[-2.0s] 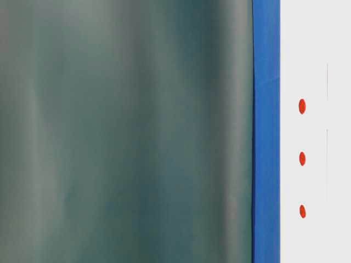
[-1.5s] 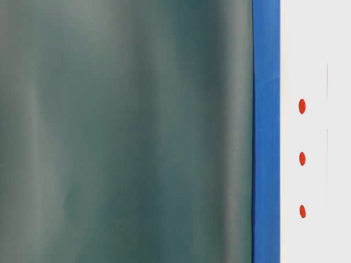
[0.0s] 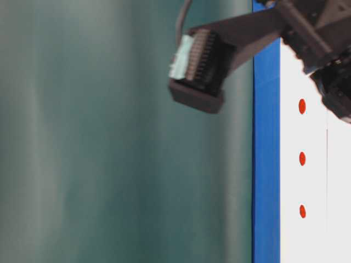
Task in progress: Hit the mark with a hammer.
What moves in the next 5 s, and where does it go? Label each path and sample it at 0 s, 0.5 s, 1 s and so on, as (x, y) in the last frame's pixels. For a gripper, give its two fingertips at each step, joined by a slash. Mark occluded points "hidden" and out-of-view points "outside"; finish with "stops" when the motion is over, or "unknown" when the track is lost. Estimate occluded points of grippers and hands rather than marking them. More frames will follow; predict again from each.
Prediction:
wooden mallet: hidden hidden (349, 153) (265, 167) (201, 170) (181, 159) (159, 158) (131, 164) (115, 167) stops
right gripper: (350, 203)/(350, 195) (350, 194)/(350, 187) (350, 178)/(350, 177) (286, 167)/(276, 170) (226, 170)/(213, 174) (200, 174)/(189, 177) (177, 177)/(161, 179) (147, 183)/(121, 182) (132, 185)/(105, 184) stops

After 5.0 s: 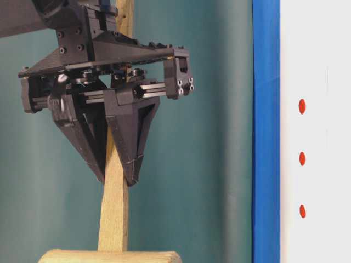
wooden mallet: (115, 167) (117, 165) (119, 164) (124, 164) (130, 166) (138, 167) (136, 167) (139, 168) (142, 163) (144, 154) (158, 143)
right gripper: (132, 185)/(105, 184) (133, 182)/(107, 182) (135, 181)/(109, 181) (143, 179)/(103, 178) (153, 172)/(113, 172) (159, 167)/(130, 163) (166, 163)/(142, 160) (168, 162)/(153, 163) (171, 153)/(160, 156) (174, 139)/(164, 143) (188, 122)/(179, 127)
left gripper: outside (70, 237)/(98, 223) (83, 228)/(101, 220) (89, 228)/(104, 220) (98, 232)/(106, 223) (112, 238)/(111, 227) (111, 241)/(109, 228) (112, 242)/(110, 229) outside outside outside

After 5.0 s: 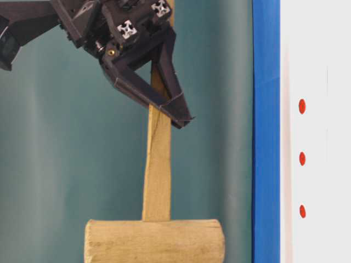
wooden mallet: (159, 142) (161, 138) (223, 135) (244, 132) (212, 106) (205, 92) (247, 80) (190, 51) (189, 45) (189, 39) (188, 44)
right gripper: (188, 122)/(179, 127) (188, 119)/(179, 123) (243, 114)/(235, 116) (267, 109)/(259, 112) (236, 84)/(228, 87) (231, 68)/(222, 72) (277, 51)/(269, 56) (218, 25)/(210, 29) (218, 18)/(210, 23) (219, 11)/(210, 16) (219, 16)/(210, 21)

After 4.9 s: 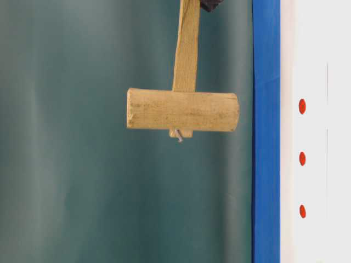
wooden mallet: (188, 34) (190, 97) (191, 139) (190, 147) (190, 147) (190, 147) (190, 148) (189, 149) (197, 152) (206, 155) (177, 158)
right gripper: (219, 5)/(210, 11) (220, 70)/(211, 75) (221, 115)/(211, 120) (221, 125)/(211, 130) (221, 125)/(211, 130) (221, 125)/(211, 130) (220, 126)/(210, 131) (219, 127)/(210, 132) (214, 132)/(200, 135) (207, 137)/(188, 138) (207, 137)/(183, 139)
left gripper: outside outside outside outside outside (167, 218)/(163, 208) (173, 217)/(168, 208) (178, 216)/(171, 208) (180, 217)/(173, 209) (182, 217)/(176, 212) (146, 217)/(163, 229)

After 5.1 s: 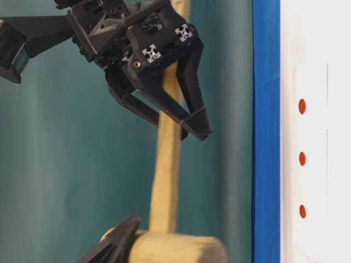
wooden mallet: (168, 159) (165, 173) (166, 173) (168, 170) (172, 164) (182, 153) (192, 142) (213, 151) (267, 177) (344, 159) hidden
right gripper: (207, 137)/(183, 139) (211, 135)/(184, 138) (201, 137)/(185, 140) (202, 138)/(188, 142) (204, 136)/(190, 142) (207, 111)/(194, 117) (209, 86)/(198, 92) (230, 82)/(217, 89) (287, 87)/(273, 96) (350, 85)/(350, 96) (350, 105)/(350, 111)
left gripper: (137, 218)/(159, 233) (128, 244)/(170, 255) (129, 244)/(172, 256) (129, 245)/(172, 258) (117, 244)/(179, 259) outside outside outside outside outside outside

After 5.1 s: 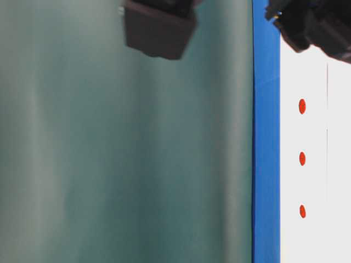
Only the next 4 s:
right gripper: (350, 110)/(350, 115) (350, 107)/(350, 112) (337, 101)/(322, 109) (324, 94)/(293, 106) (310, 88)/(264, 103) (203, 75)/(183, 87) outside outside outside

